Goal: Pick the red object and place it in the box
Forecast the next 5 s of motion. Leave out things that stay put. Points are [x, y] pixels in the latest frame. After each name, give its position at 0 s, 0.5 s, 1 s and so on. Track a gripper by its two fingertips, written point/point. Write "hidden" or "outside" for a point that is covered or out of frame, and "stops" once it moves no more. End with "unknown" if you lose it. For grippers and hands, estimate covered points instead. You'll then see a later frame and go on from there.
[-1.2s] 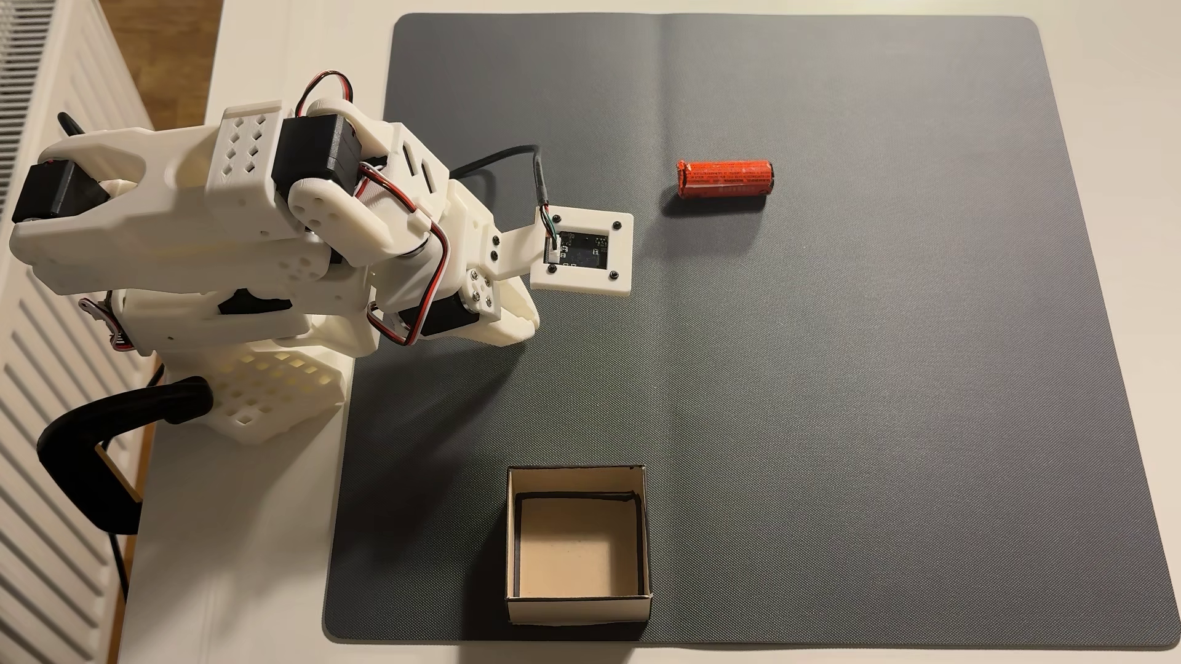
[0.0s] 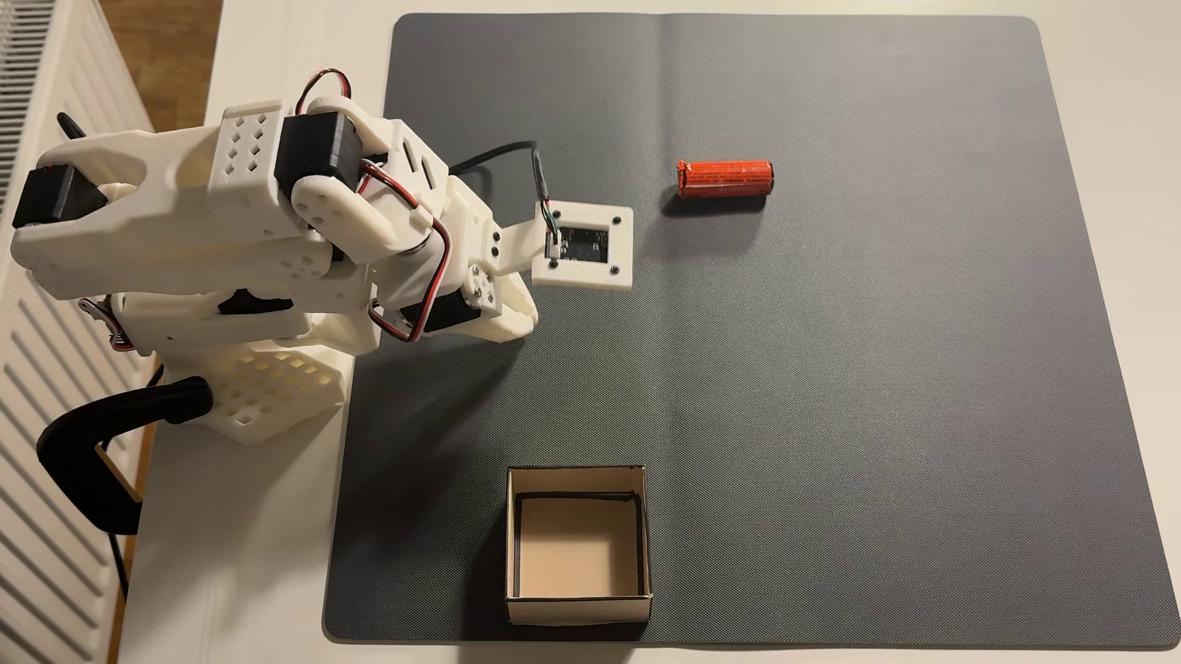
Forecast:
red cylindrical battery: [725, 179] [725, 179] [725, 179] [725, 179] [725, 179] [725, 179] [725, 179] [724, 175] [716, 174] [728, 176] [729, 229]
gripper: [569, 328]/[569, 328] [598, 201]/[598, 201] [629, 142]/[619, 145] [691, 143]/[639, 160] [730, 144]/[677, 159] [746, 163]/[692, 177] [747, 166]/[693, 181] [744, 176]/[698, 188] [744, 177]/[724, 183] [779, 156]/[759, 165] [780, 240]/[761, 254]

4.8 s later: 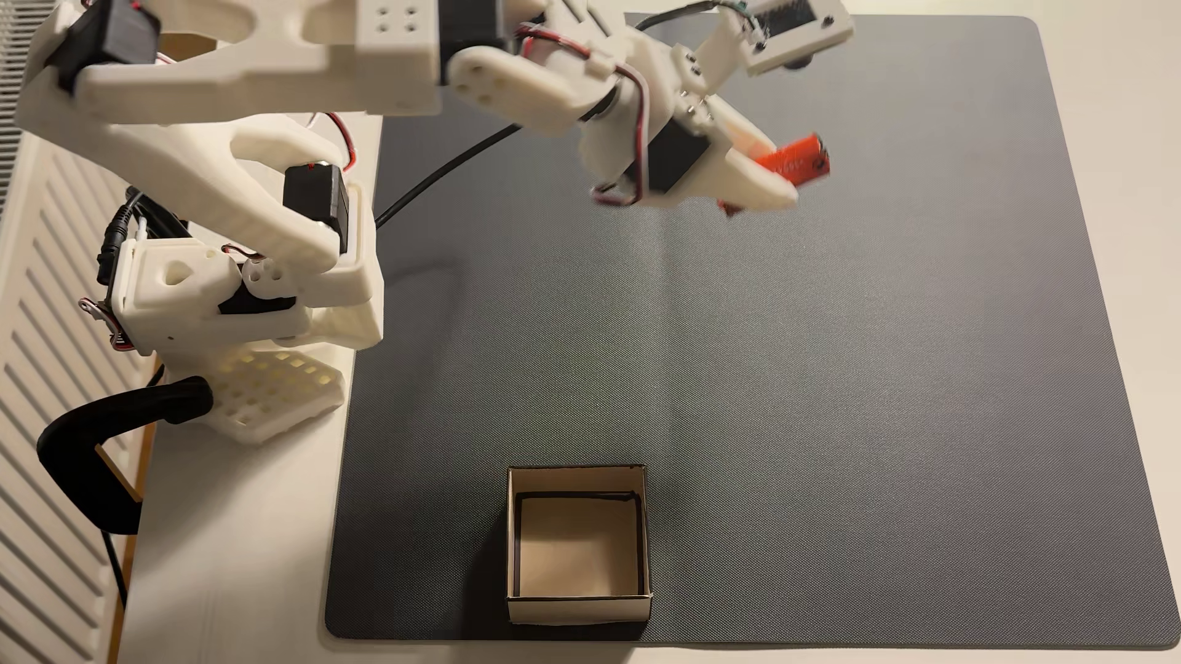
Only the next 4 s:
red cylindrical battery: [771, 175] [644, 338] [589, 446] [579, 472] [579, 550] [579, 550] [578, 559] stops
gripper: [813, 186]/[793, 199] [689, 348]/[672, 362] [627, 452]/[611, 462] [611, 477]/[595, 485] [615, 475]/[585, 490] [701, 294]/[698, 297] [676, 294]/[676, 294] [578, 338]/[578, 338] [561, 342]/[561, 342]

